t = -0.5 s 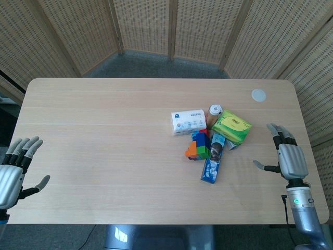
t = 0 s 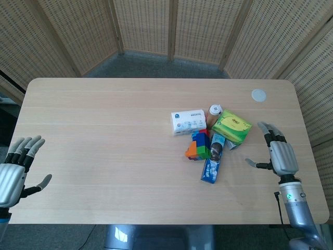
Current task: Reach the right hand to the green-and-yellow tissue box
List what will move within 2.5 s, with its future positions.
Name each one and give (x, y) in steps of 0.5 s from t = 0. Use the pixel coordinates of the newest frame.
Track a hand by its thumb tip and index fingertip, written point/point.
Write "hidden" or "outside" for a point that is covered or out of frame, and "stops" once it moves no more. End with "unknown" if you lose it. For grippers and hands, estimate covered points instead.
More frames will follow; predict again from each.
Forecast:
green-and-yellow tissue box: (232, 127) (232, 127) (232, 127) (231, 127) (231, 126) (235, 113)
left robot hand: (51, 175)/(44, 140) (49, 175)/(42, 140) (46, 174)/(38, 139) stops
right robot hand: (246, 159)/(258, 123) (224, 147)/(235, 115) (221, 141)/(232, 111) (223, 138)/(232, 111) (224, 134)/(233, 108) (229, 123)/(239, 94)

